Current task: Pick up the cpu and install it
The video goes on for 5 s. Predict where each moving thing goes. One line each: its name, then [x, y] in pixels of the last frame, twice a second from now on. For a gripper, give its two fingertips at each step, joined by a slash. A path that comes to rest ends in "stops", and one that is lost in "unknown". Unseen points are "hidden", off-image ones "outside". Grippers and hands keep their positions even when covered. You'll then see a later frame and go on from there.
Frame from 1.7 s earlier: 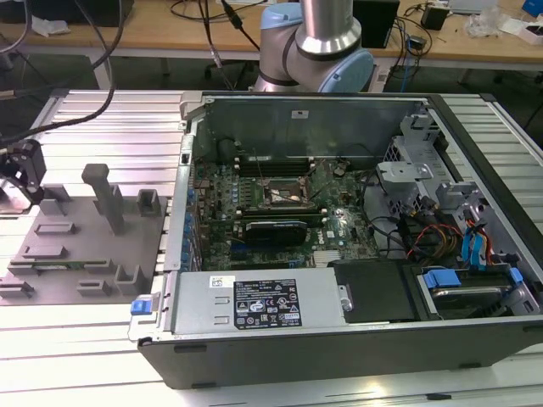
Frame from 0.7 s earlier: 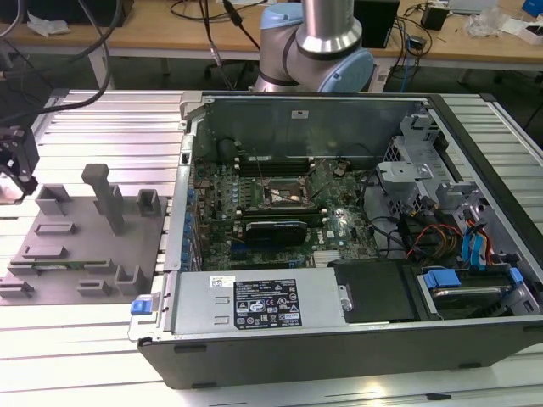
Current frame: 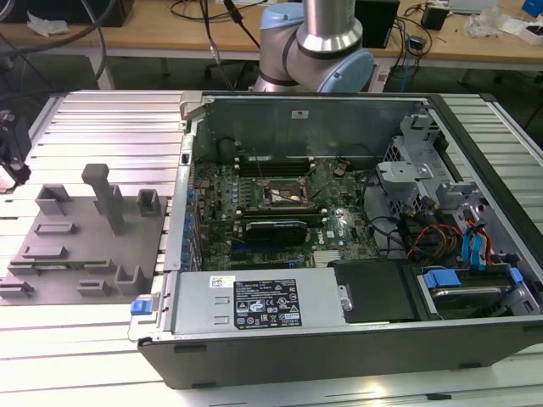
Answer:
square silver CPU: [0, 179] [0, 172] [0, 168] hidden hidden hidden hidden hidden hidden hidden hidden
gripper: [23, 180]/outside [15, 170]/outside [11, 164]/outside [6, 156]/outside outside outside outside [10, 143]/outside [22, 143]/outside [37, 143]/outside [47, 143]/[9, 143]

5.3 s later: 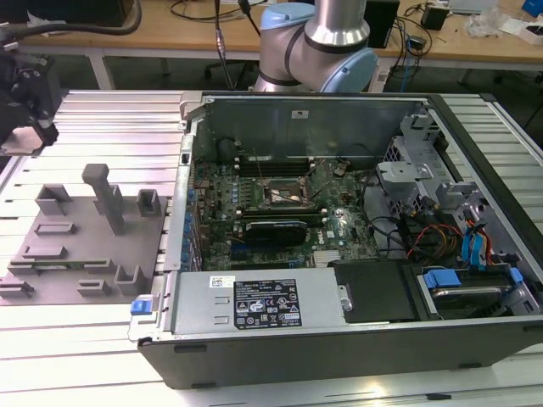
square silver CPU: [21, 142] [31, 142] [41, 142] [50, 142] [62, 141] [75, 141] [88, 141] [101, 141] [116, 141] [131, 140] [146, 140]
gripper: [52, 143]/[13, 143] [60, 143]/[22, 143] [68, 143]/[30, 143] [76, 143]/[38, 143] [88, 143]/[50, 143] [99, 143]/[61, 143] [110, 143]/[72, 143] [128, 143]/[90, 143] [140, 143]/[103, 143] [154, 143]/[117, 143] [169, 143]/[132, 143]

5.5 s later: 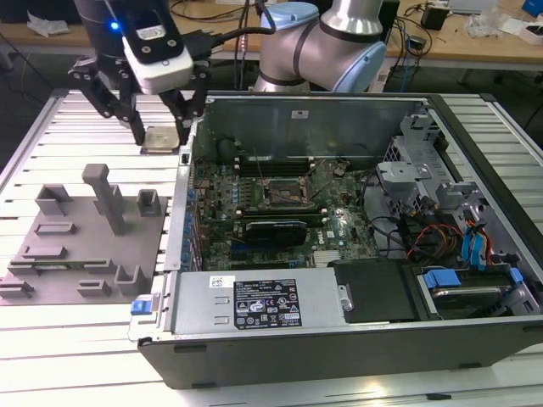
square silver CPU: [161, 140] [181, 140] [201, 140] [221, 140] [240, 140] [256, 140] [273, 140] [280, 140] [281, 141] [279, 148] [279, 153]
gripper: [186, 143]/[150, 143] [201, 142]/[164, 143] [223, 142]/[187, 143] [244, 142]/[208, 143] [261, 142]/[225, 143] [273, 142]/[238, 142] [289, 142]/[254, 142] [297, 142]/[262, 142] [297, 144]/[262, 144] [296, 150]/[262, 150] [294, 156]/[261, 157]

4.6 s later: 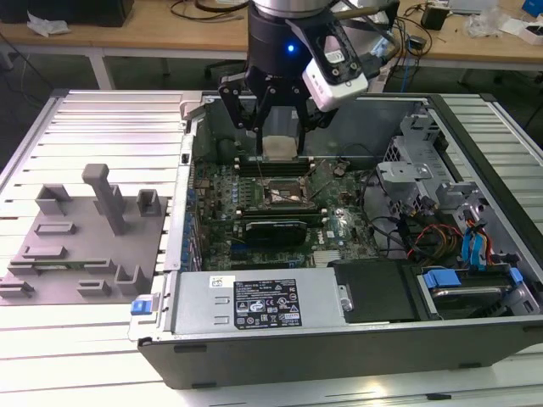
square silver CPU: [279, 149] [279, 154] [280, 156] [283, 157] [284, 157] [285, 159] [285, 162] [286, 165] [286, 167] stops
gripper: [295, 152]/[261, 152] [294, 157]/[261, 157] [295, 158]/[263, 158] [298, 160]/[266, 160] [299, 160]/[268, 160] [300, 162]/[269, 161] [300, 165]/[270, 164] [300, 167]/[270, 167] [300, 171]/[271, 170] stops

